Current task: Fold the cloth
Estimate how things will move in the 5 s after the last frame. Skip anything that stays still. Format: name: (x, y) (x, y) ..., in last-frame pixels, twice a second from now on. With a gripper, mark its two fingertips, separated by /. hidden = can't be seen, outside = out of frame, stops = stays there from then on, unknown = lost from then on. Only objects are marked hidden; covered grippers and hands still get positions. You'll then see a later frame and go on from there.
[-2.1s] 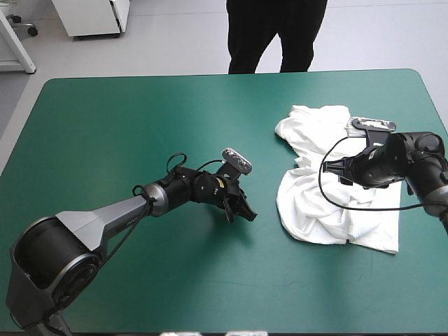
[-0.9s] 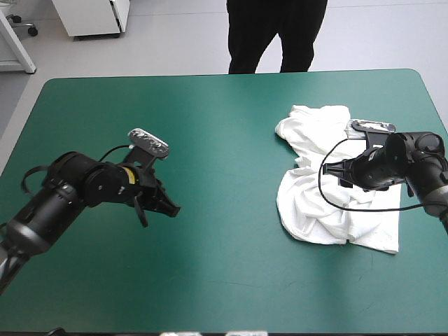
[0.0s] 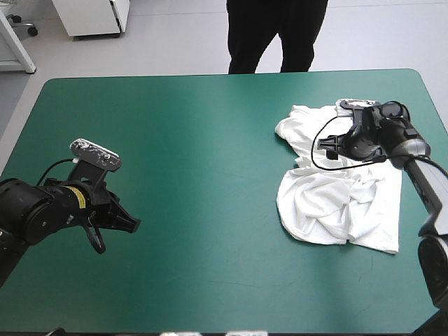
white shirt: (336, 179) (336, 179) (308, 199) (282, 215) (261, 225) (256, 228) stops
left gripper: (111, 196)/(116, 199) (113, 197)/(118, 200) (114, 196)/(119, 198) (116, 194)/(121, 197) (118, 194)/(123, 197) (119, 192)/(124, 195) (124, 185)/(135, 188) (136, 178)/(158, 184) (155, 176)/(174, 184) (171, 178)/(185, 185) (183, 189)/(186, 190)
right gripper: (329, 157)/(357, 162) (326, 164)/(354, 168) (280, 185)/(293, 187) (240, 207)/(243, 208) (212, 232)/(216, 232) (214, 237)/(238, 224) (256, 209)/(281, 199) (292, 186)/(320, 182) (307, 187)/(336, 187) (317, 188)/(346, 189) (318, 187)/(348, 188)

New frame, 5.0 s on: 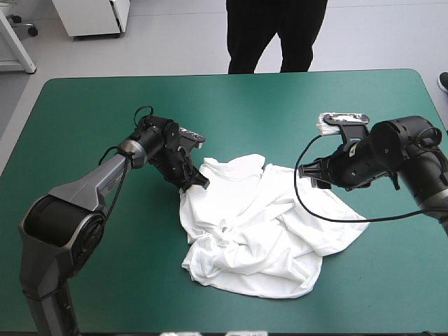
white shirt: (257, 227) (257, 227) (257, 227) (257, 227) (254, 219) (246, 168) (224, 139) (225, 205) (258, 221) (265, 223) (260, 223)
left gripper: (183, 189)/(186, 190) (183, 189)/(186, 190) (183, 189)/(186, 190) (183, 189)/(186, 190) (171, 165)/(175, 166) (134, 80)/(138, 83) (50, 10)/(55, 14) (48, 31)/(53, 35) (151, 105)/(155, 108) (176, 146)/(180, 148) (174, 145)/(182, 148)
right gripper: (318, 187)/(348, 188) (334, 205)/(363, 208) (342, 215)/(359, 218) (351, 226)/(355, 228) (350, 183)/(354, 184) (376, 103)/(381, 105) (426, 39)/(430, 42) outside (365, 117)/(369, 119) (340, 138)/(344, 139) (333, 143)/(341, 145)

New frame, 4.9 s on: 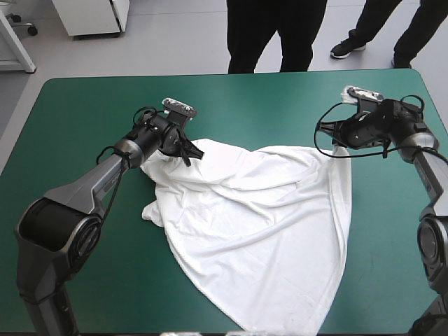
white shirt: (260, 223) (260, 223) (260, 223) (260, 223) (260, 223) (260, 223) (260, 223) (260, 223) (260, 223) (264, 220) (252, 139)
left gripper: (175, 148)/(178, 150) (171, 136)/(191, 144) (150, 158)/(173, 168) (130, 181)/(154, 192) (134, 208)/(161, 218) (157, 218)/(161, 220) (157, 218)/(161, 220) (157, 218)/(161, 220) (157, 218)/(161, 220) (158, 201)/(162, 203) (131, 88)/(135, 91)
right gripper: (333, 142)/(337, 144) (333, 146)/(352, 150) (344, 141)/(369, 146) (356, 136)/(386, 141) (350, 171)/(381, 176) (357, 171)/(388, 176) (345, 169)/(376, 174) (341, 170)/(362, 174) (337, 172)/(347, 174) (337, 162)/(342, 162) (360, 82)/(365, 84)

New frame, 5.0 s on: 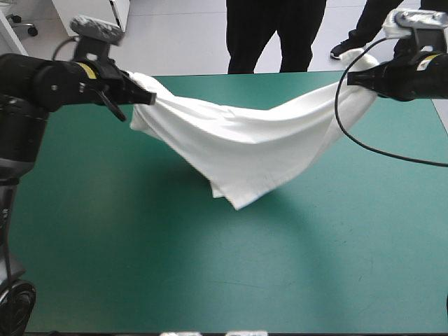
white shirt: (252, 136) (235, 102) (231, 140) (243, 169) (268, 189) stops
left gripper: (130, 85)/(134, 88) (52, 10)/(58, 14) (44, 8)/(49, 12) (83, 48)/(88, 52) (165, 126)/(168, 128) (164, 135)/(171, 138) (155, 133)/(171, 137) (140, 128)/(163, 132) (141, 144)/(166, 149) (152, 163)/(174, 167) (163, 169)/(176, 171)
right gripper: (361, 80)/(365, 82) (423, 5)/(428, 8) (431, 4)/(436, 7) (406, 42)/(411, 44) (351, 115)/(355, 117) (341, 138)/(352, 141) (339, 138)/(365, 144) (352, 129)/(381, 135) (355, 127)/(385, 132) (354, 127)/(384, 132) (336, 158)/(366, 159)

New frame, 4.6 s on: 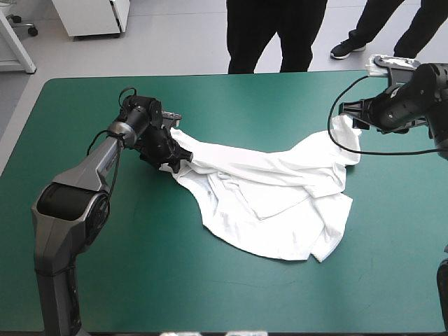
white shirt: (269, 191) (269, 191) (269, 191) (269, 191) (269, 191) (269, 190) (262, 174) (240, 142) (213, 113) (196, 99) (214, 136)
left gripper: (156, 167)/(176, 171) (167, 169)/(176, 171) (173, 170)/(176, 171) (173, 170)/(176, 171) (173, 170)/(176, 171) (173, 170)/(176, 171) (167, 146)/(170, 147) (158, 113)/(162, 116) outside outside outside
right gripper: (354, 127)/(384, 132) (329, 171)/(358, 171) (308, 221)/(338, 215) (304, 261)/(333, 252) (306, 267)/(333, 259) (307, 260)/(323, 257) (315, 221)/(319, 221) (318, 175)/(323, 175) outside outside outside

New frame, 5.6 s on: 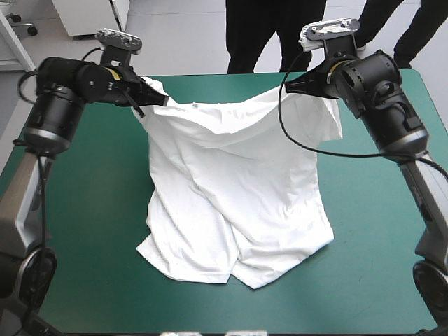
left gripper: (143, 92)/(148, 94) (158, 103)/(162, 105) (165, 113)/(172, 116) (148, 94)/(171, 100) (119, 84)/(144, 90) (120, 151)/(144, 157) (121, 218)/(144, 225) (128, 245)/(149, 253) (138, 249)/(149, 253) (147, 253)/(150, 254) (147, 253)/(150, 254)
right gripper: (308, 90)/(312, 90) (310, 99)/(315, 100) (309, 114)/(317, 115) (303, 112)/(330, 113) (314, 105)/(343, 108) (328, 151)/(359, 153) (343, 196)/(374, 199) (348, 205)/(378, 208) (348, 205)/(378, 208) (344, 206)/(374, 208) (325, 218)/(354, 215)

